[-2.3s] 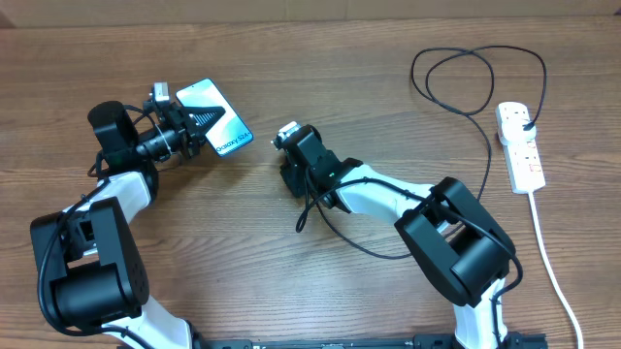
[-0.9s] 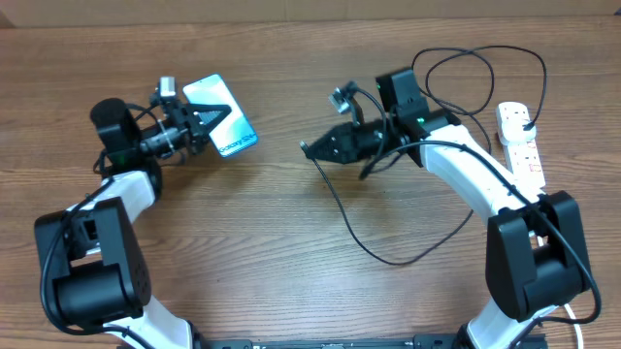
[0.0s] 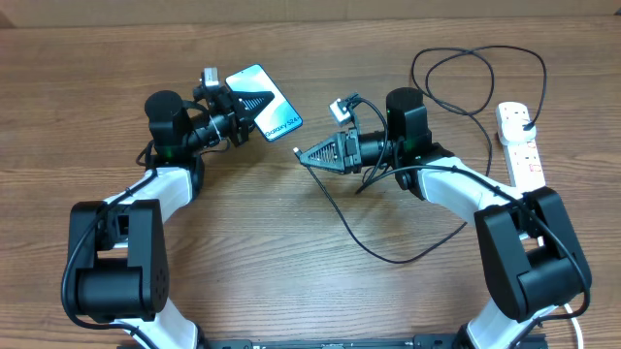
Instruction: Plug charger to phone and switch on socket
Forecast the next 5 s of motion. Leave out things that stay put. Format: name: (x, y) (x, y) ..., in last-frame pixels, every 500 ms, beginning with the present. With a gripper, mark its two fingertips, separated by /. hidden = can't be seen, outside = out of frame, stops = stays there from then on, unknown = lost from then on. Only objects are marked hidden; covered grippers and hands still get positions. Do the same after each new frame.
blue-screen Galaxy smartphone: (264, 103) (268, 106) (272, 109) (276, 112) (275, 113) (274, 112) (273, 110) (273, 108) (277, 106) (277, 107) (269, 103)
black charging cable plug: (299, 154) (299, 153) (299, 153) (299, 152) (299, 152) (299, 150) (299, 148) (299, 144) stops
robot's left gripper: (272, 96)/(272, 96) (283, 105)/(283, 104) (284, 106)/(284, 106) (284, 106)/(284, 106) (285, 108)/(285, 107) (284, 107)/(284, 107) (283, 105)/(283, 105) (282, 103)/(282, 103) (291, 101)/(291, 100) (281, 100)/(281, 100) (279, 97)/(279, 96)
robot's right gripper: (302, 159)/(302, 159) (302, 158)/(302, 158) (302, 157)/(302, 157) (302, 157)/(302, 157) (302, 156)/(302, 156) (302, 154)/(302, 154) (302, 152)/(302, 152) (302, 147)/(302, 147) stops

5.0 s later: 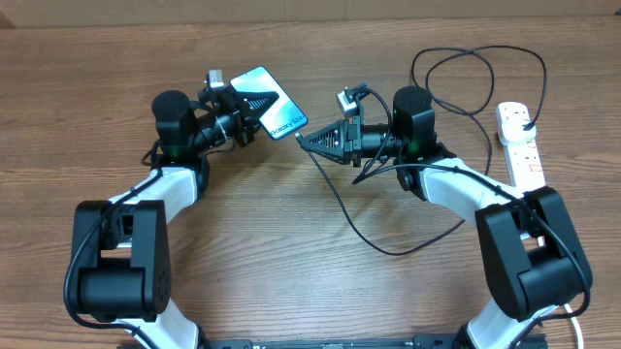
blue-screen Galaxy smartphone: (269, 103) (271, 102) (273, 102) (273, 101) (274, 101) (275, 102) (276, 104) (277, 104) (277, 105) stops
robot's left gripper: (278, 97)/(278, 96) (281, 97)/(281, 96) (281, 96)/(281, 96) (282, 96)/(282, 95) (283, 95)/(283, 95) (285, 97)/(285, 96) (286, 99)/(286, 98) (287, 100)/(287, 99) (288, 101)/(288, 100) stops

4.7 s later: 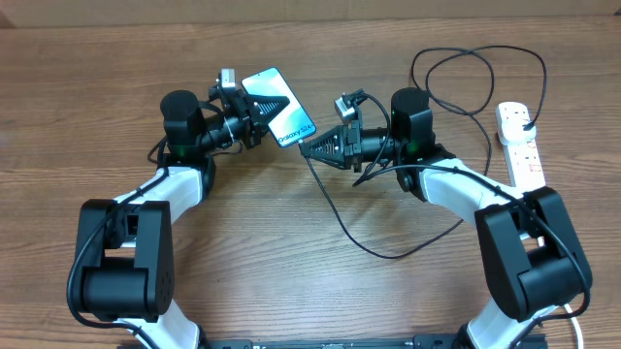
blue-screen Galaxy smartphone: (278, 107) (280, 110) (284, 113) (291, 123) (299, 134) (304, 124) (309, 121) (313, 135) (311, 143) stops
black charging cable plug: (303, 146) (302, 150) (303, 156) (306, 169) (311, 180) (312, 169) (312, 165) (315, 175) (317, 182) stops
robot's left gripper: (289, 103)/(289, 102) (291, 106)/(291, 105) (296, 111)/(296, 110) (305, 121)/(305, 120) (305, 137)/(305, 137) (311, 116)/(311, 116) (321, 133)/(322, 133) (306, 144)/(320, 137) (300, 148)/(314, 141) (264, 159)/(297, 138) (248, 138)/(288, 121)
robot's right gripper: (304, 149)/(304, 149) (303, 152)/(303, 152) (308, 153)/(308, 153) (321, 126)/(323, 132) (351, 115)/(350, 117) (350, 130)/(366, 144) (360, 145)/(388, 155) (363, 149)/(392, 159) (366, 154)/(397, 163) (432, 118)/(469, 135) (559, 124)/(559, 125)

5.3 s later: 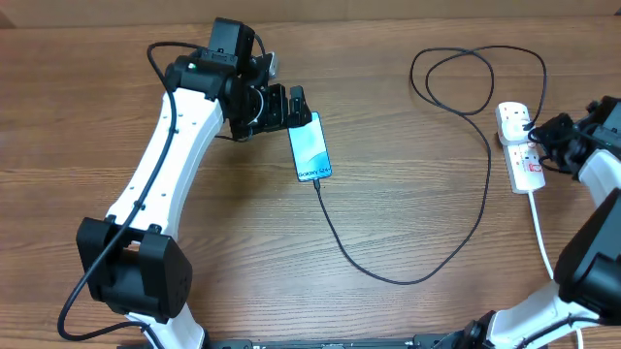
robot's left gripper: (265, 127)/(308, 117) (271, 127)/(314, 119) (271, 126)/(314, 118) (271, 126)/(314, 117) (271, 126)/(314, 117) (270, 126)/(314, 118) (268, 124)/(314, 119) (244, 149)/(296, 156) (209, 222)/(263, 234) (200, 255)/(251, 259) (200, 256)/(251, 259)
robot's right gripper: (542, 133)/(542, 133) (535, 140)/(535, 140) (532, 141)/(532, 141) (529, 143)/(529, 143) (524, 147)/(524, 147) (485, 164)/(485, 164) (555, 154)/(555, 154) (458, 152)/(497, 156) (380, 208)/(425, 190) (365, 211)/(412, 193) (355, 201)/(400, 185)

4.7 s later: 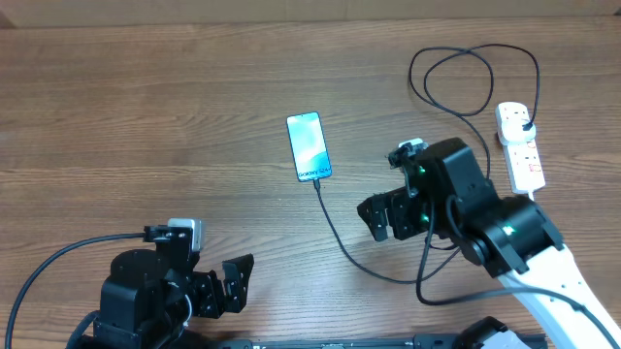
robot's left gripper: (200, 256)/(251, 259) (198, 260)/(249, 264) (193, 284)/(241, 283) (200, 287)/(245, 285) (200, 287)/(245, 285) (179, 203)/(234, 216) (167, 189)/(225, 199) (184, 202)/(235, 209) stops
robot's right gripper: (362, 211)/(408, 194) (351, 209)/(396, 193) (345, 240)/(385, 212) (345, 241)/(384, 214) (344, 244)/(383, 219) (345, 244)/(384, 220) (345, 244)/(384, 220) (345, 244)/(384, 220) (345, 244)/(384, 220) (352, 238)/(393, 213) (406, 207)/(453, 192)

